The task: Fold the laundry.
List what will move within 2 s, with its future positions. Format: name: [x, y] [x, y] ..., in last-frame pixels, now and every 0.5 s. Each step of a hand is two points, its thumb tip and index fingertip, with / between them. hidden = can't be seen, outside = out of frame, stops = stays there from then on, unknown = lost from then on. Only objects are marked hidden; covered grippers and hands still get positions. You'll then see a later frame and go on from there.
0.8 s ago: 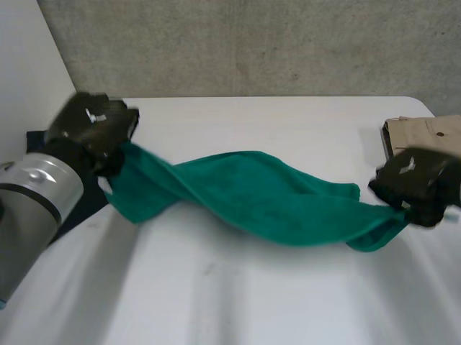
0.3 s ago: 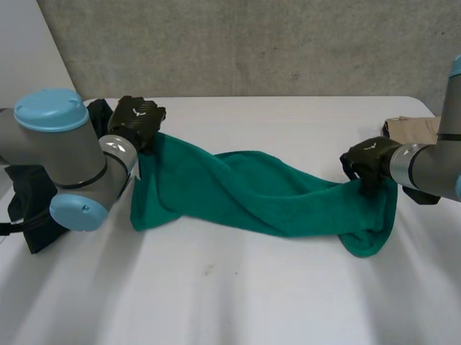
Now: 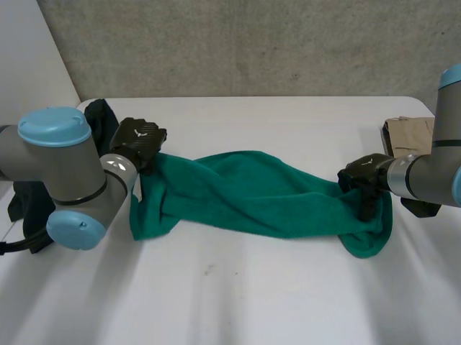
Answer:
green towel: [256, 199] [256, 200] [255, 75] [251, 127] [247, 169]
left gloved robot hand: [151, 169]/[159, 152] [144, 174]/[154, 155] [103, 24]/[109, 6] [123, 131]/[132, 113] [138, 217]/[150, 198]
right gloved robot hand: [364, 216]/[346, 193] [385, 207]/[367, 187] [406, 9]/[401, 1] [387, 110]/[377, 98] [371, 191]/[358, 175]

